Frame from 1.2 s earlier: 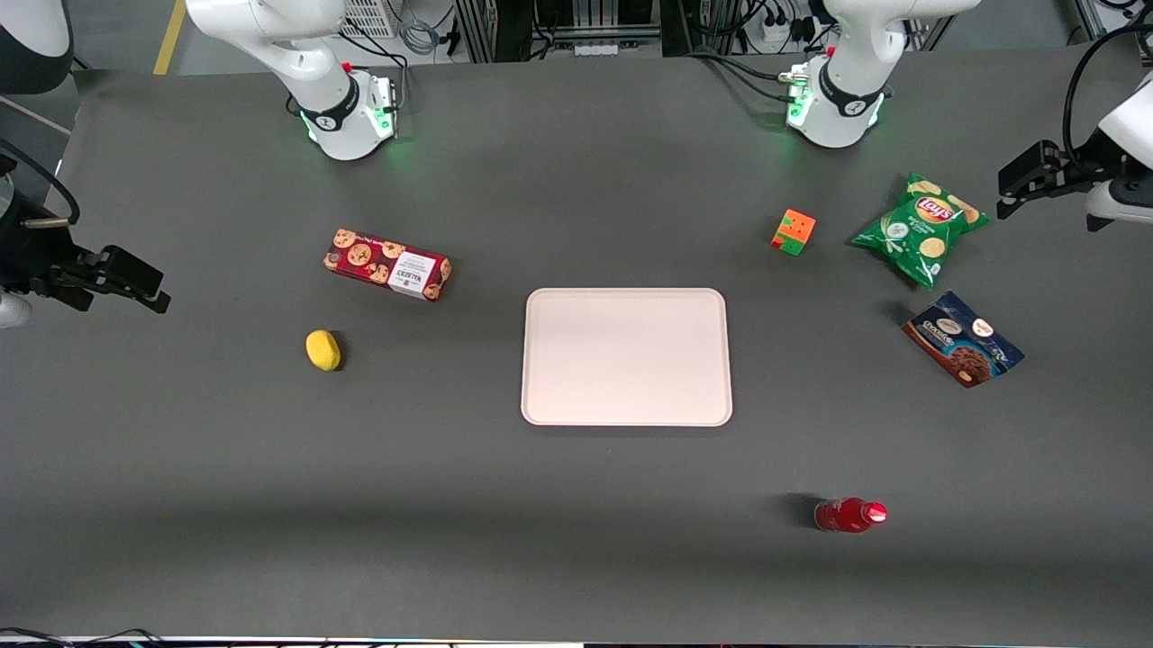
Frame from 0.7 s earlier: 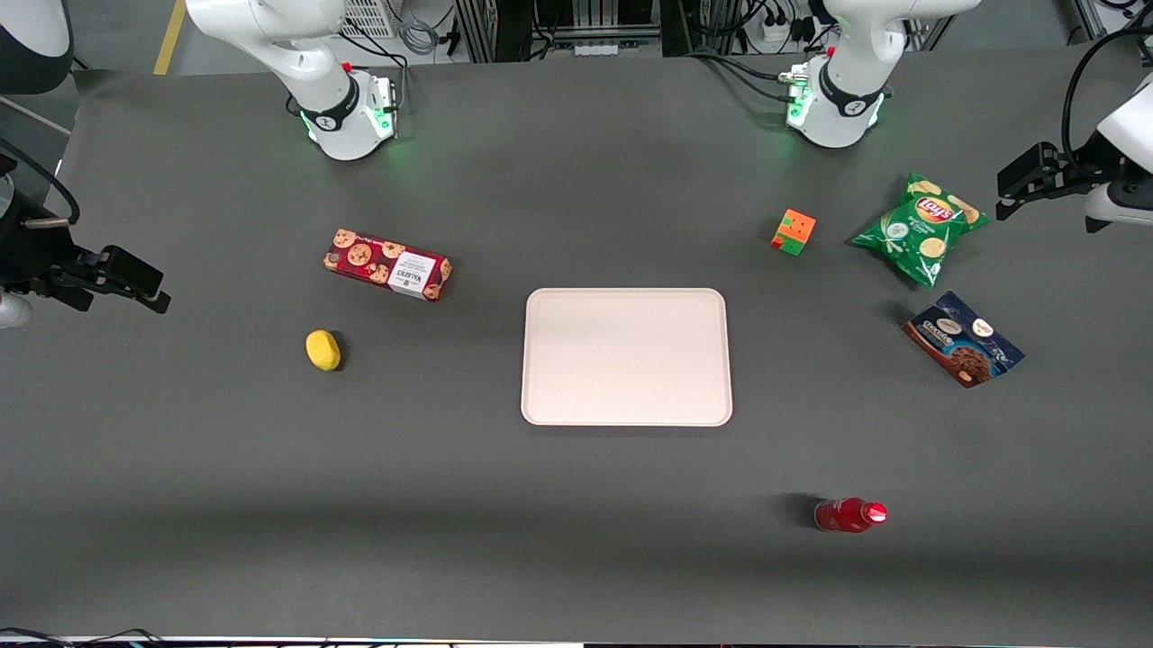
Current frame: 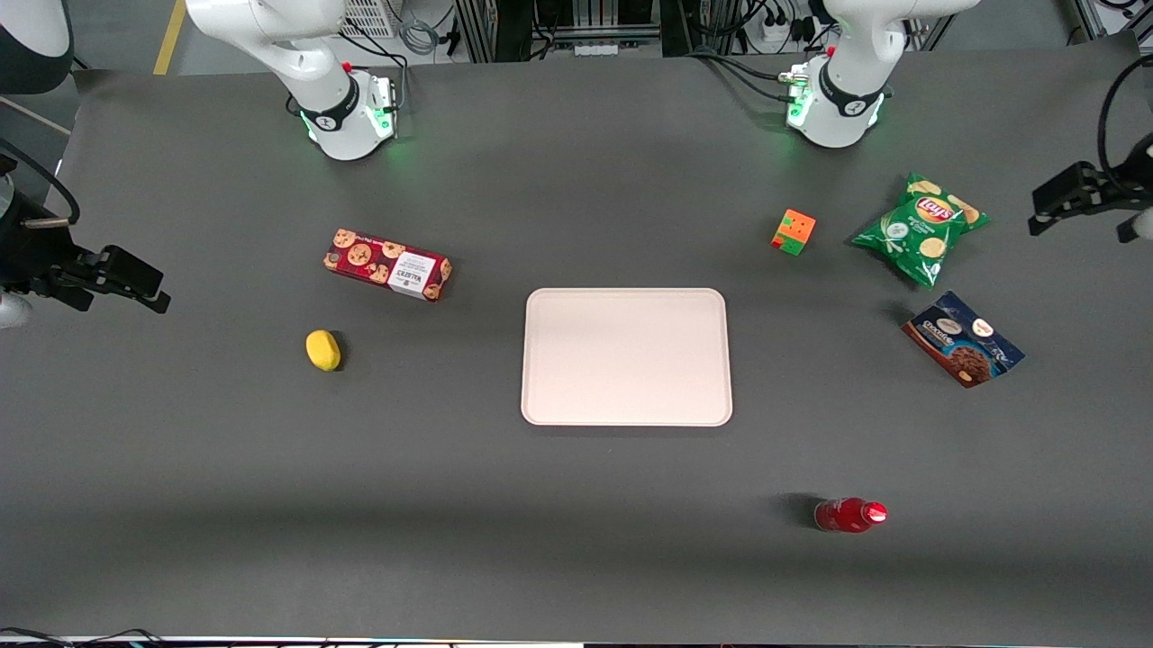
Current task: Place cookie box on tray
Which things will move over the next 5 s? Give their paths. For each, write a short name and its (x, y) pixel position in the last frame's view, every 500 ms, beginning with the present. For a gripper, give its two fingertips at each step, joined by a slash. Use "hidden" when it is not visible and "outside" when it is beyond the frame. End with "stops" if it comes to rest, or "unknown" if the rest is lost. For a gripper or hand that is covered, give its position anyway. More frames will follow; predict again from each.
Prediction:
blue cookie box: (964, 340) (964, 340) (964, 340) (964, 340) (964, 340) (964, 340) (964, 340) (964, 340) (965, 339) (984, 340) (1000, 318)
right gripper: (1031, 229)/(1034, 200) (1042, 232)/(1048, 203) (1032, 231)/(1037, 203) (1032, 226)/(1037, 200) (1051, 257)/(1052, 241) (1016, 316)/(1014, 307) (978, 339)/(978, 329) (963, 342)/(963, 330) (958, 342)/(958, 331) (983, 340)/(982, 332) (1001, 315)/(999, 303)

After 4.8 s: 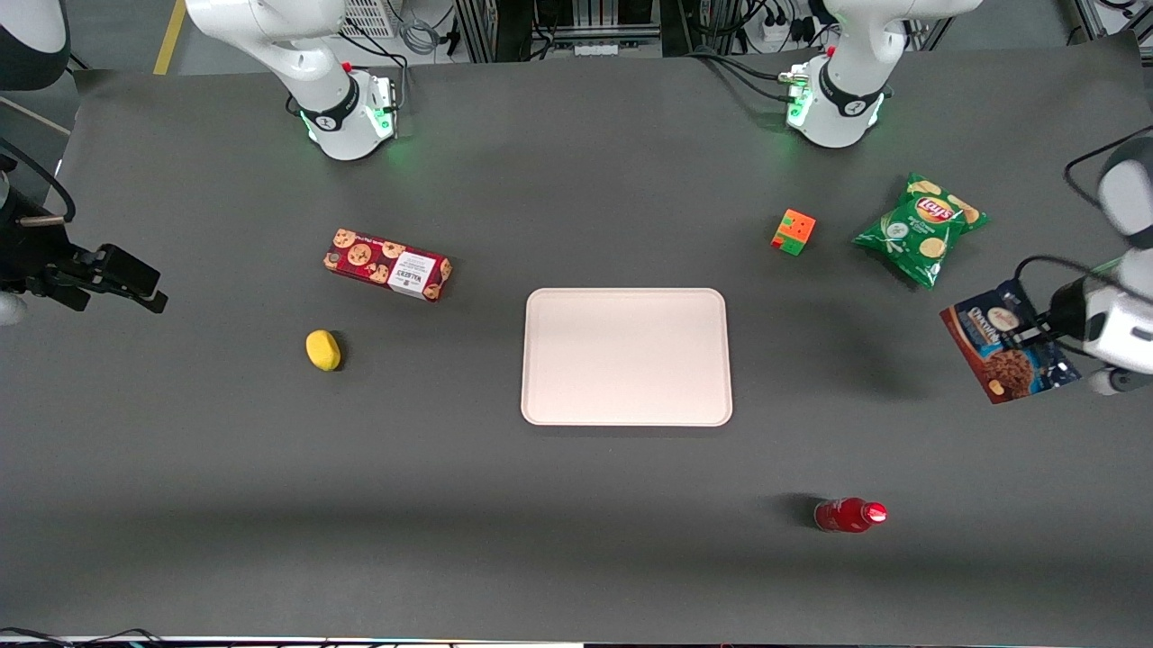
blue cookie box: (1009, 342) (985, 281) (805, 320) (733, 348) (721, 354) stops
right gripper: (1012, 342)/(1011, 333) (984, 275)/(982, 257) (800, 320)/(800, 308) (728, 348)/(728, 337) (715, 351)/(715, 341) (712, 351)/(712, 340) (700, 353)/(702, 338) (707, 355)/(710, 337) (815, 325)/(815, 306) (987, 254)/(987, 230) (1054, 211)/(1058, 184)

